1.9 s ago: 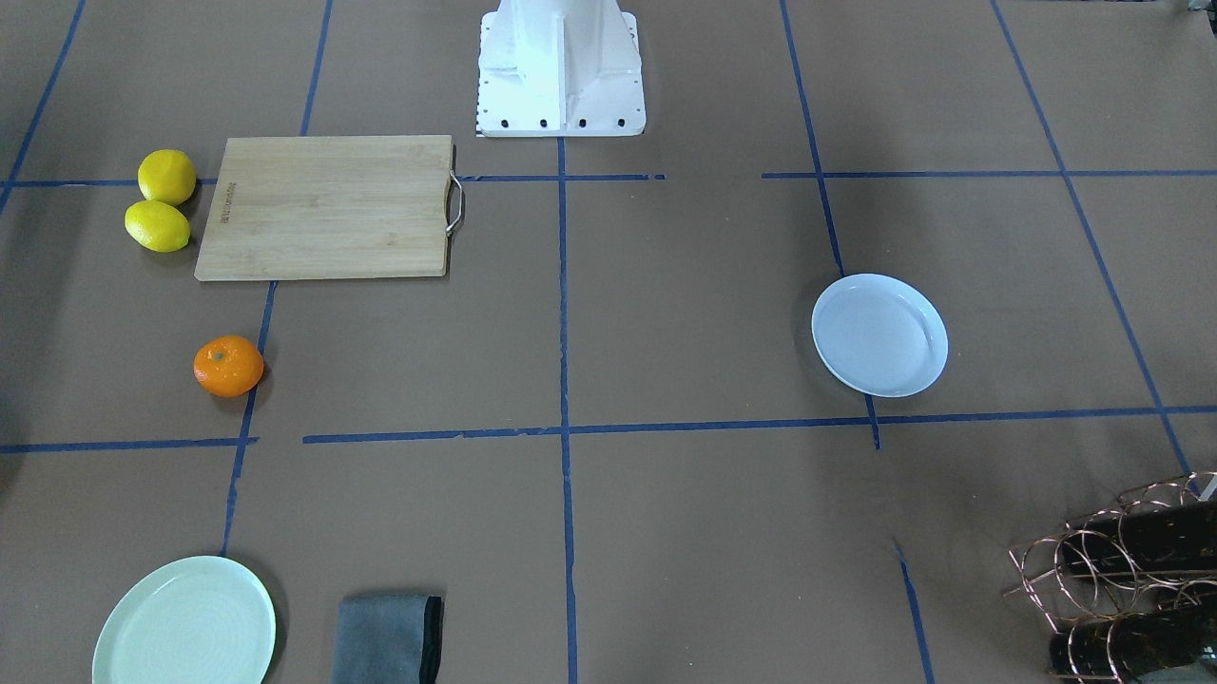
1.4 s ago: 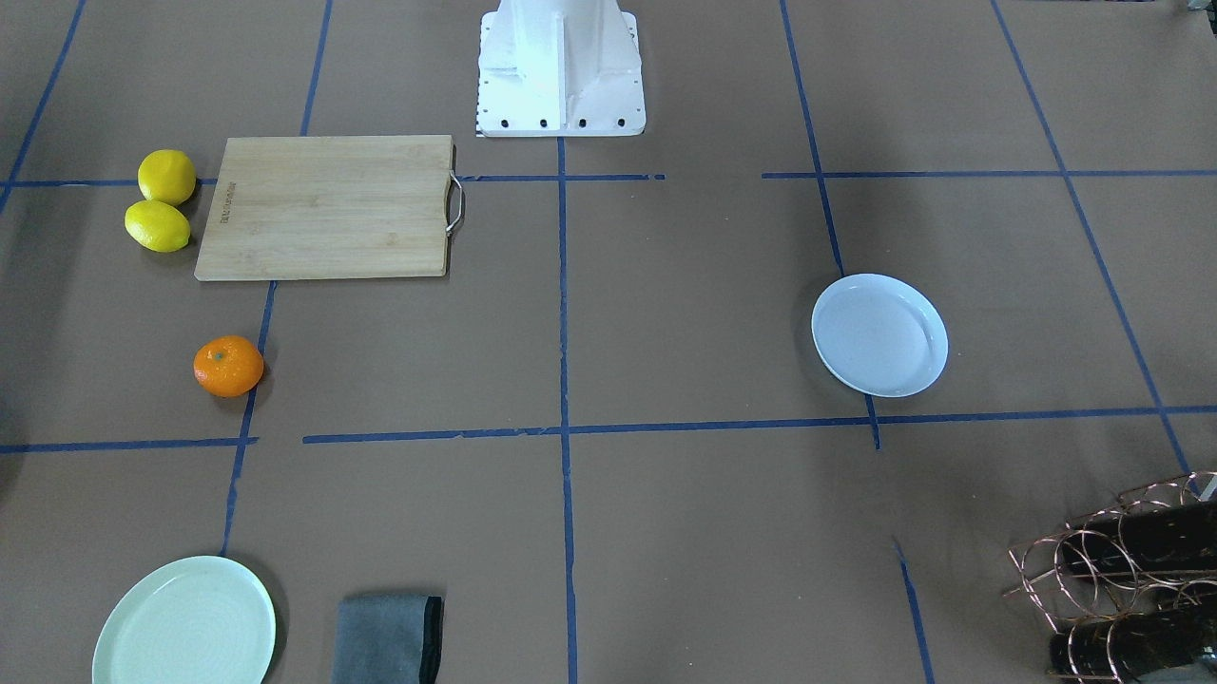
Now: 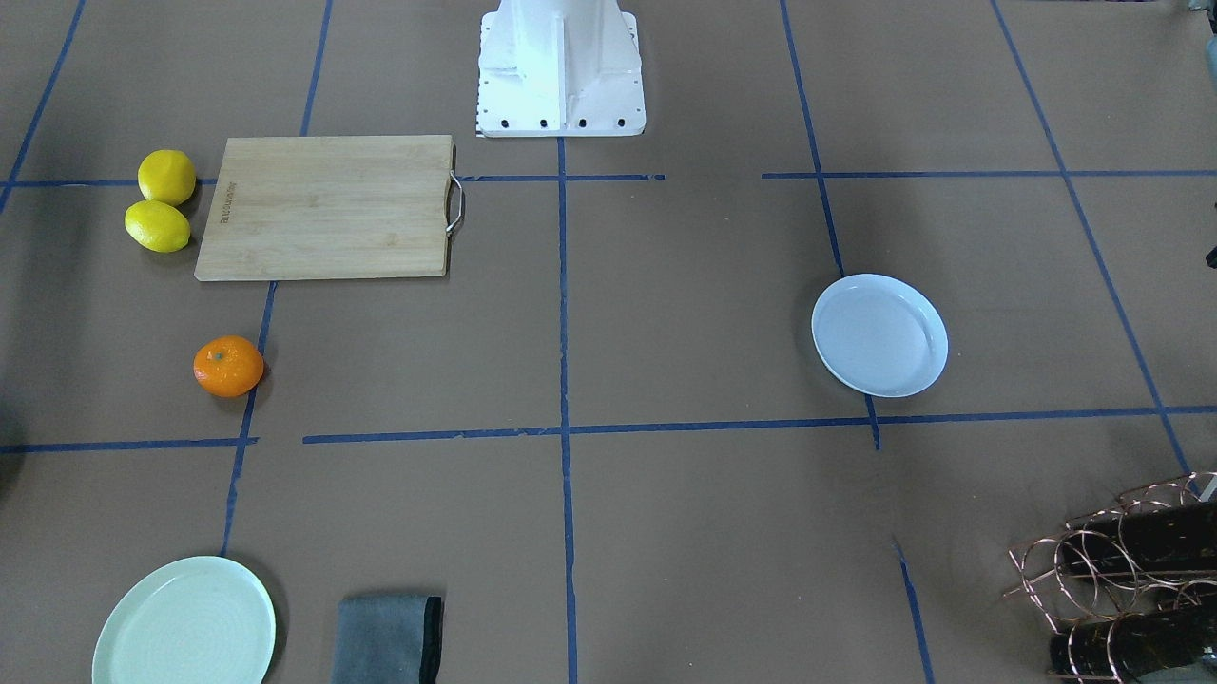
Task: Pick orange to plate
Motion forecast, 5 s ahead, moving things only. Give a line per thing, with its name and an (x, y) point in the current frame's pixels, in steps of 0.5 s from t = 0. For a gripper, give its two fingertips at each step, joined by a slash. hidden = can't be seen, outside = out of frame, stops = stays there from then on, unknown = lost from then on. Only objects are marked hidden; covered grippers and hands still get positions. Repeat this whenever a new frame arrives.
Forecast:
pale blue plate: (879, 334) (879, 334) (878, 334) (869, 331) (861, 327) (861, 327) (861, 327) (854, 328) (835, 329) (817, 331) (737, 339)
robot's left gripper: outside (1144, 326)/(1074, 312) (1025, 330)/(962, 324) (985, 341)/(946, 338) (959, 345)/(926, 341) (947, 339)/(915, 335) (942, 342)/(915, 338) (919, 342)/(904, 340) (915, 341)/(907, 340) (904, 337)/(902, 337) (815, 354)/(813, 354)

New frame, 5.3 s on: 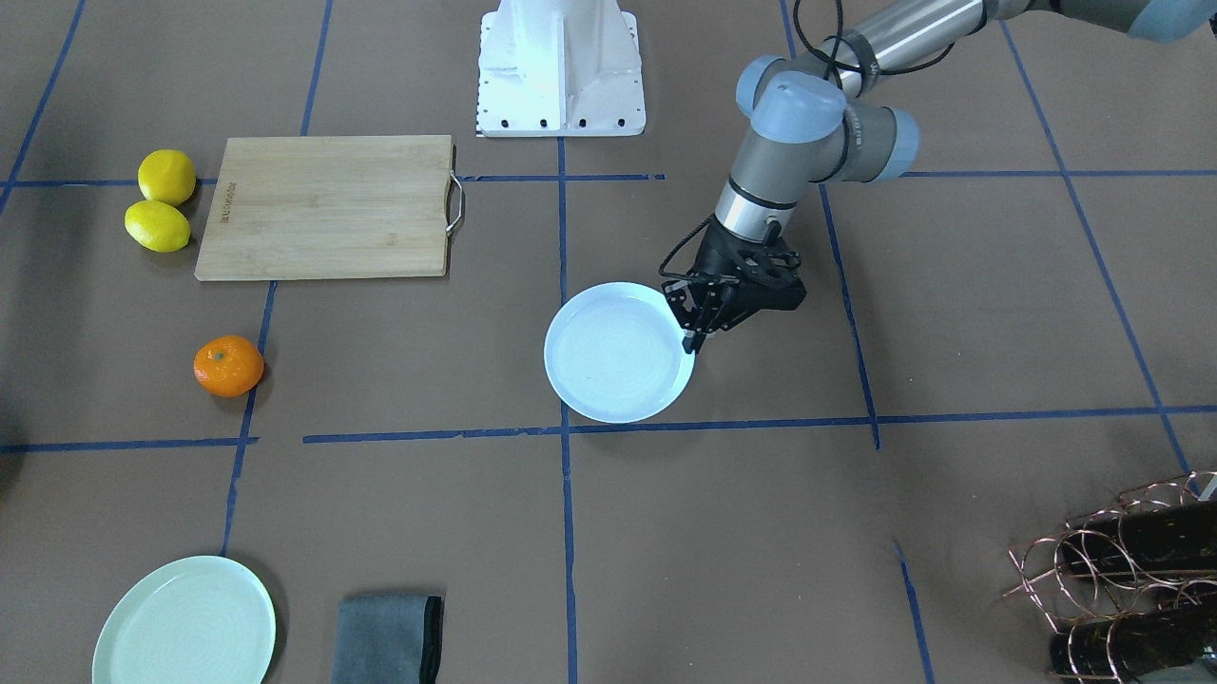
pale blue plate: (618, 352) (585, 352) (555, 352) stops
orange: (228, 365) (228, 365) (228, 365) (228, 365) (228, 365) (228, 365) (228, 365) (233, 364) (244, 362) (285, 359) (428, 350)
robot's left gripper: (691, 352)/(689, 352) (631, 349)/(629, 349) (641, 342)/(609, 340) (786, 323)/(715, 305) (1094, 292)/(1018, 273) outside outside stops
robot's right gripper: outside outside outside outside (92, 285)/(7, 316) (217, 311)/(137, 333) (257, 340)/(180, 356) (268, 359)/(196, 378) (265, 364)/(199, 381) (312, 354)/(252, 370) (487, 345)/(429, 351)

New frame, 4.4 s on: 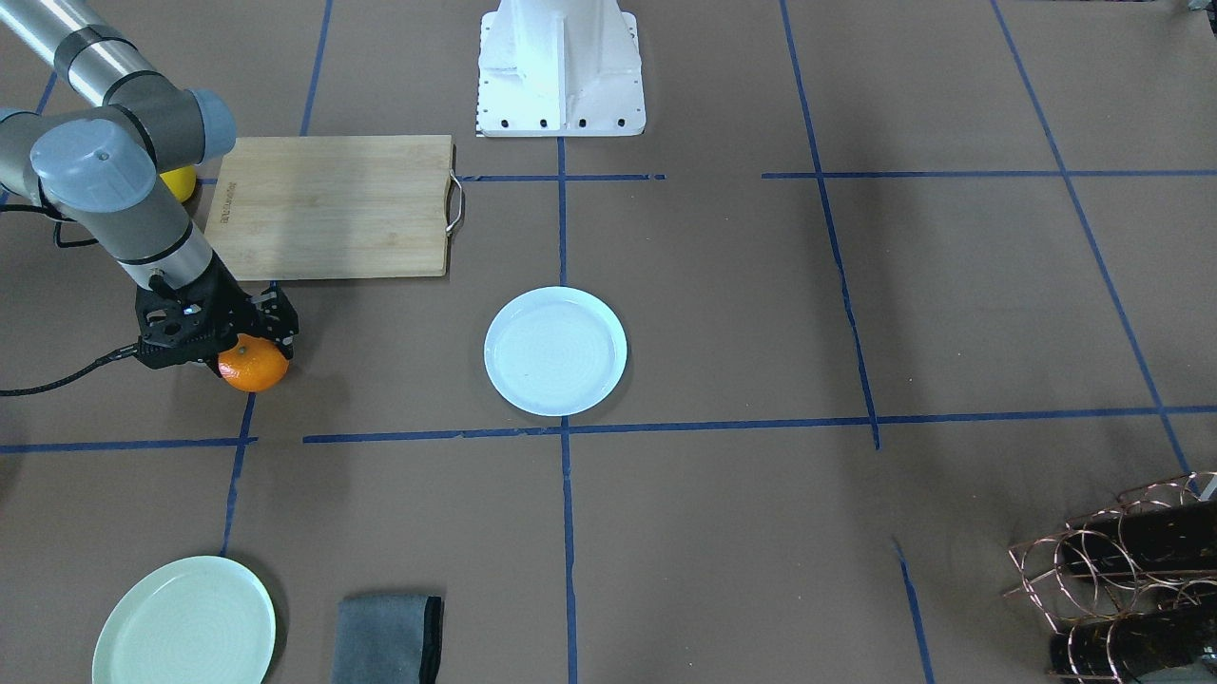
orange: (253, 361) (396, 352) (528, 344) (543, 341) stops
robot's right gripper: (289, 359)/(229, 375) (454, 345)/(395, 353) (560, 350)/(503, 352) (583, 345)/(527, 346) (591, 344)/(524, 346) (518, 379)/(441, 388) (242, 417)/(144, 444) outside outside outside outside

